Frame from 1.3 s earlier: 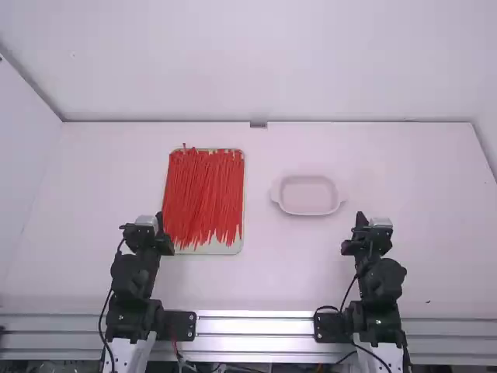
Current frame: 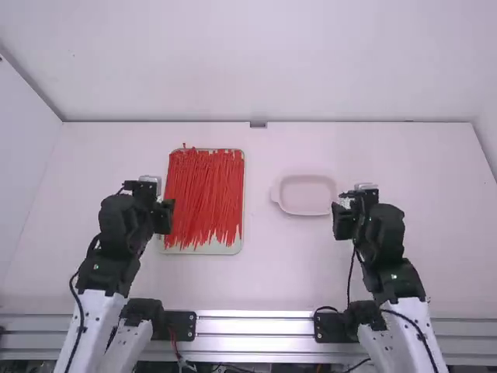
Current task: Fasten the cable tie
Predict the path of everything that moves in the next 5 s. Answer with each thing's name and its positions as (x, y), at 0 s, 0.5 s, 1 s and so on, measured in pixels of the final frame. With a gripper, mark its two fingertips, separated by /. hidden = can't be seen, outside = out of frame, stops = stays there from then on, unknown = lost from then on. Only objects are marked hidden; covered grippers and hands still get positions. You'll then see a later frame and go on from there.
robot's left gripper: (158, 197)/(175, 199) (163, 180)/(189, 179) (170, 172)/(200, 169) (171, 172)/(203, 170) (173, 158)/(204, 156) (180, 144)/(209, 144) (189, 142)/(214, 142) (198, 147)/(214, 146) (202, 153)/(216, 151) (204, 156)/(215, 155) (206, 156)/(216, 155)
robot's right gripper: (332, 203)/(348, 201) (311, 197)/(337, 196) (301, 194)/(332, 191) (299, 196)/(333, 192) (297, 195)/(329, 192) (292, 194)/(324, 190) (296, 192)/(328, 190) (296, 194)/(329, 191) (296, 195)/(329, 192) (296, 195)/(329, 192) (300, 193)/(333, 192)

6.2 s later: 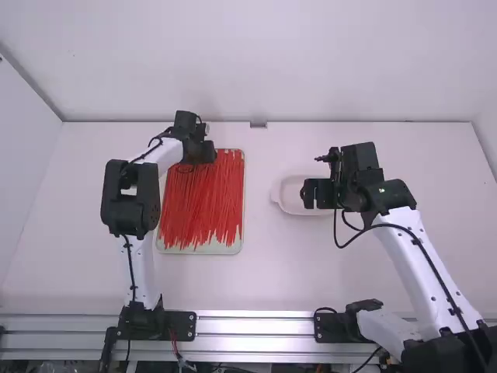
red cable tie: (196, 197) (196, 197) (196, 197) (196, 197) (196, 196) (196, 187) (195, 166) (191, 155) (184, 165) (182, 187) (194, 200)
robot's left gripper: (207, 156)/(216, 155) (207, 157)/(216, 156) (207, 162)/(215, 161) (208, 163)/(213, 162) (209, 163)/(210, 163) (208, 153)/(208, 153) (199, 114)/(200, 114) (191, 92)/(192, 92) (189, 101)/(190, 101) (182, 125)/(183, 125) (188, 148)/(189, 148)
robot's right gripper: (301, 192)/(334, 191) (301, 192)/(334, 191) (301, 192)/(334, 191) (301, 192)/(334, 192) (301, 192)/(334, 192) (301, 193)/(334, 192) (301, 192)/(334, 192) (301, 193)/(334, 191) (301, 193)/(333, 192) (291, 198)/(324, 193) (276, 194)/(306, 186)

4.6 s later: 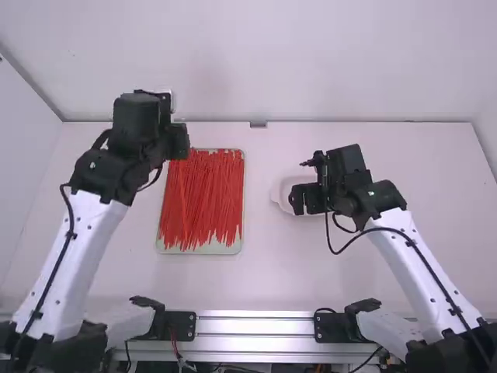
red cable tie: (182, 193) (196, 202) (218, 196) (232, 193) (246, 190) (260, 184) (274, 172) (288, 159) (299, 141) (295, 132) (284, 129)
robot's left gripper: (180, 131)/(181, 131) (195, 152)/(196, 152) (216, 146)/(217, 146) (235, 134)/(236, 134) (238, 129)/(238, 129) (244, 133)/(244, 133) (239, 128)/(251, 129) (215, 111)/(234, 116) (236, 90)/(247, 119) (277, 92)/(270, 131) (276, 86)/(271, 117)
robot's right gripper: (289, 198)/(321, 193) (271, 193)/(300, 184) (256, 182)/(280, 169) (244, 182)/(265, 166) (243, 183)/(254, 173) (248, 179)/(249, 179) (253, 175)/(253, 175) (280, 154)/(280, 154) (291, 141)/(291, 141) (285, 136)/(285, 136) (271, 130)/(271, 130)

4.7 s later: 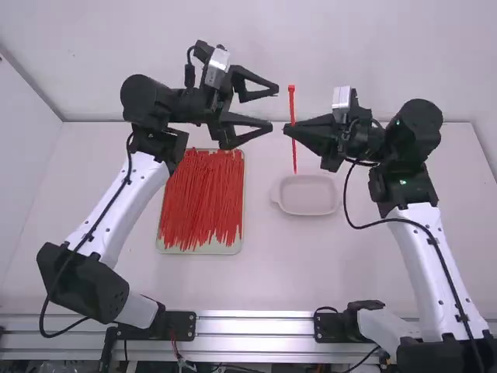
red cable tie: (293, 128) (278, 129) (272, 129) (277, 126) (282, 125) (283, 125) (280, 126) stops
robot's left gripper: (278, 89)/(271, 127) (276, 86)/(272, 112) (271, 86)/(269, 102) (269, 83)/(267, 99) (254, 77)/(250, 113) (255, 82)/(248, 126) (257, 78)/(253, 118) (267, 74)/(265, 114) (273, 71)/(274, 101) (278, 77)/(279, 94) (279, 82)/(279, 90)
robot's right gripper: (285, 130)/(285, 130) (264, 129)/(264, 129) (264, 129)/(264, 129) (264, 129)/(264, 129) (275, 126)/(275, 126) (275, 125)/(275, 125) (270, 127)/(270, 127) stops

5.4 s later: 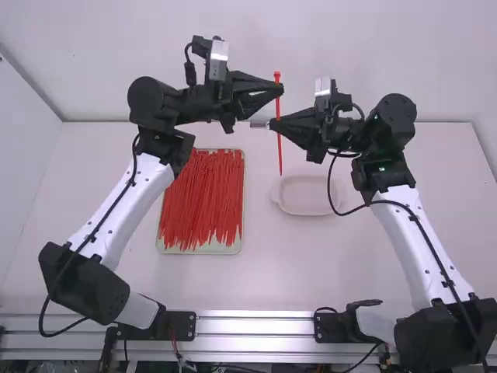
red cable tie: (279, 124) (268, 124) (256, 124) (252, 136) (245, 148) (246, 151) (251, 151) (255, 152) (252, 149) (250, 148) (248, 146)
robot's left gripper: (282, 88)/(282, 88) (283, 92)/(283, 92) (259, 83)/(259, 83) (252, 87)/(252, 87) (240, 95)/(240, 95) (244, 99)/(244, 99) (250, 104)/(250, 104) (249, 102)/(249, 102) stops
robot's right gripper: (271, 124)/(271, 124) (269, 134)/(271, 120) (277, 157)/(279, 123) (273, 174)/(272, 137) (276, 177)/(276, 129) (269, 184)/(266, 145) (259, 180)/(258, 167) (256, 180)/(256, 172) (255, 180)/(255, 173) (255, 177)/(255, 177) (250, 176)/(250, 176)

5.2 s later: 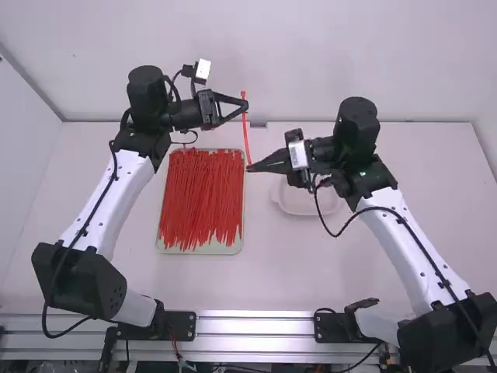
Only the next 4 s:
red cable tie: (247, 145) (249, 131) (254, 116) (254, 117) (249, 120) (249, 120) stops
robot's left gripper: (247, 104)/(247, 104) (247, 106)/(247, 106) (247, 93)/(247, 93) (247, 88)/(247, 88) (257, 97)/(257, 97) (255, 96)/(255, 96) (247, 92)/(247, 92) (249, 94)/(249, 94) (250, 97)/(250, 97)
robot's right gripper: (248, 170)/(248, 170) (250, 164)/(250, 164) (266, 114)/(266, 114) (257, 125)/(257, 125) (245, 134)/(245, 134) (245, 131)/(245, 131) stops

